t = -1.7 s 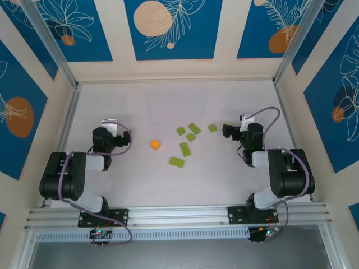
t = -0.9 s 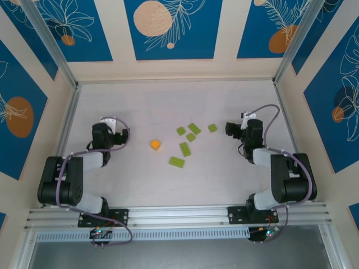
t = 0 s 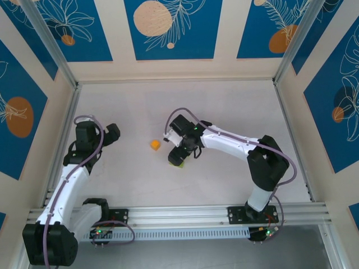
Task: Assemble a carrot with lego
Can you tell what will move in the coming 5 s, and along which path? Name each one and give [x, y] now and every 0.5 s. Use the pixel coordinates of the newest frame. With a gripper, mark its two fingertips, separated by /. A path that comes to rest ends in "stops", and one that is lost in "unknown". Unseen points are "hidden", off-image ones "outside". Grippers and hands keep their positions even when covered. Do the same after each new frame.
long green lego brick: [177, 162] [177, 162] [177, 162] [177, 162] [170, 154] [156, 141] [156, 142] stops
robot's left gripper: [94, 137]/[113, 128] [98, 146]/[115, 136] [99, 145]/[116, 135] [98, 145]/[116, 135] [98, 146]/[116, 136] [99, 150]/[116, 140] stops
robot's right gripper: [177, 156]/[187, 145] [175, 163]/[181, 153] [176, 162]/[181, 154] [178, 162]/[182, 155] [171, 150]/[175, 145] [158, 139]/[162, 135] [158, 140]/[162, 136] [156, 141]/[160, 138] stops

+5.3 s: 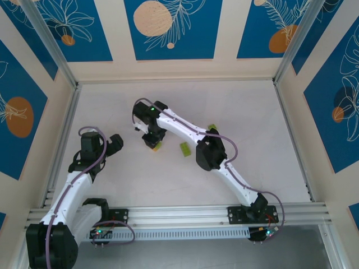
orange lego block: [155, 146] [158, 146] [161, 146] stops
long green lego brick: [155, 143] [158, 143] [160, 143] stops
long green lego brick: [185, 149] [185, 149] [185, 149] [185, 149] [185, 149] [185, 149] [180, 147] [169, 142] [164, 140] stops
robot's right gripper: [156, 142]/[159, 138] [168, 142]/[172, 139] [163, 143]/[170, 138] [167, 139]/[178, 132] [186, 147]/[196, 144] [184, 148]/[192, 145] [184, 142]/[189, 140] [167, 131]/[171, 129] [164, 136]/[169, 134] stops

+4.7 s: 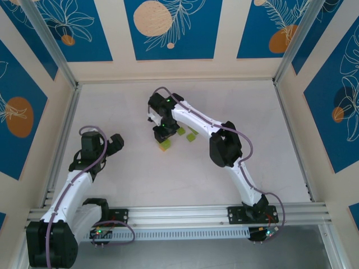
robot's right gripper: [164, 138]/[169, 135] [164, 139]/[168, 136] [164, 140]/[168, 137] [163, 140]/[168, 137] [163, 141]/[168, 138] [163, 140]/[167, 137] [163, 138]/[168, 135] [163, 142]/[170, 137] [161, 136]/[172, 128] [179, 126]/[190, 121] [179, 129]/[186, 126]

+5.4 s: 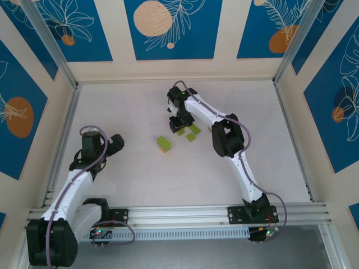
small square green lego brick: [180, 132] [181, 132] [181, 133] [171, 135] [166, 140] [165, 142] [164, 143] stops
robot's right gripper: [179, 129]/[186, 126] [180, 131]/[187, 128] [181, 132]/[186, 129] [170, 133]/[174, 131] [166, 136]/[170, 134] [165, 139]/[169, 136] [164, 140]/[168, 137] stops

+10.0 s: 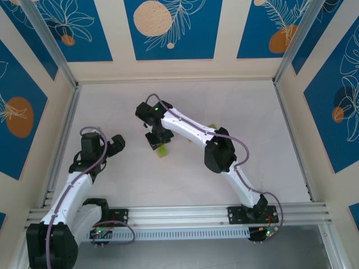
orange lego block: [162, 152] [163, 149] [167, 143] stops
long green lego brick: [162, 151] [163, 146] [167, 140] [166, 140] stops
long green lego brick: [162, 150] [163, 144] [167, 138] [166, 138] stops
small square green lego brick: [160, 146] [162, 142] [167, 135] [166, 136] stops
long green lego brick: hidden hidden [194, 129] [194, 129] [194, 129] [194, 129] [194, 129] [195, 129] [195, 128] [190, 127] [177, 123]
robot's left gripper: [102, 148]/[119, 139] [112, 142]/[128, 137] [127, 145]/[143, 147] [129, 146]/[145, 149] [128, 146]/[145, 148] [129, 146]/[145, 149] stops
robot's right gripper: [160, 144]/[165, 142] [163, 140]/[167, 136] [170, 133]/[173, 129] [165, 138]/[170, 132] [162, 133]/[170, 123] [193, 121]/[204, 116] [193, 127]/[203, 121] [195, 131]/[204, 125] [196, 130]/[202, 126] [196, 130]/[200, 127] [178, 123]/[182, 120]

